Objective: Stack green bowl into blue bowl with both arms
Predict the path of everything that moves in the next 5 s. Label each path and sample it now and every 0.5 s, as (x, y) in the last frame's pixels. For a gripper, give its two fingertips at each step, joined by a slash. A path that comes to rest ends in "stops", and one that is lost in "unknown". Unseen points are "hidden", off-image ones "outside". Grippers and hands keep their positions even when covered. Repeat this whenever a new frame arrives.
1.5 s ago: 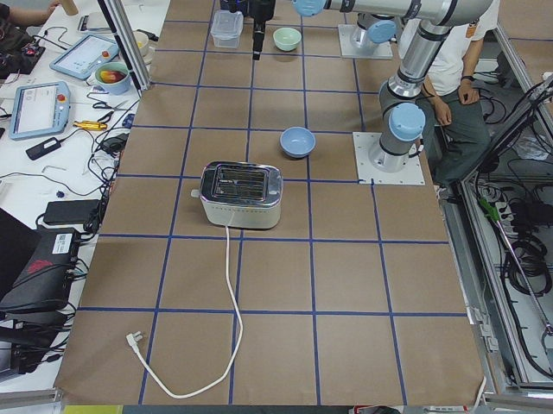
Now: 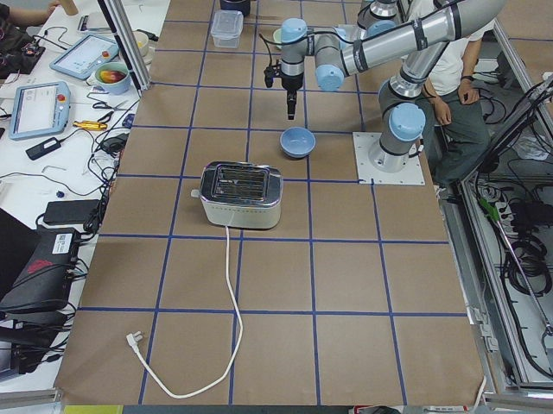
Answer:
blue bowl: (297, 142) (297, 142) (294, 140) (289, 135) (272, 97) (261, 91) (249, 84) stops
green bowl: (287, 39) (287, 39) (287, 39) (287, 39) hidden hidden hidden hidden hidden hidden (243, 65)
right gripper: (291, 120)/(291, 115) (298, 129)/(298, 124) (298, 131)/(298, 127) (290, 125)/(290, 122) (273, 86)/(273, 83) (262, 79)/(262, 77) (251, 73)/(251, 70) (239, 67)/(239, 63) (239, 65)/(239, 61) stops
left gripper: outside outside outside (273, 7)/(273, 5) (283, 16)/(283, 13) (286, 24)/(286, 21) (288, 32)/(288, 29) (288, 34)/(288, 31) (273, 41)/(273, 39) (257, 50)/(257, 47) (245, 57)/(245, 54)

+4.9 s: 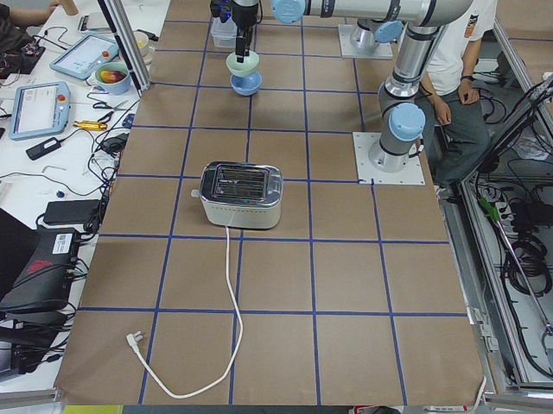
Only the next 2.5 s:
green bowl: (243, 64) (244, 70) (245, 76) stops
left gripper: (245, 56)/(245, 53) (245, 58)/(245, 55) (244, 60)/(244, 57) (245, 56)/(245, 53) (246, 49)/(246, 46) (248, 42)/(248, 38)

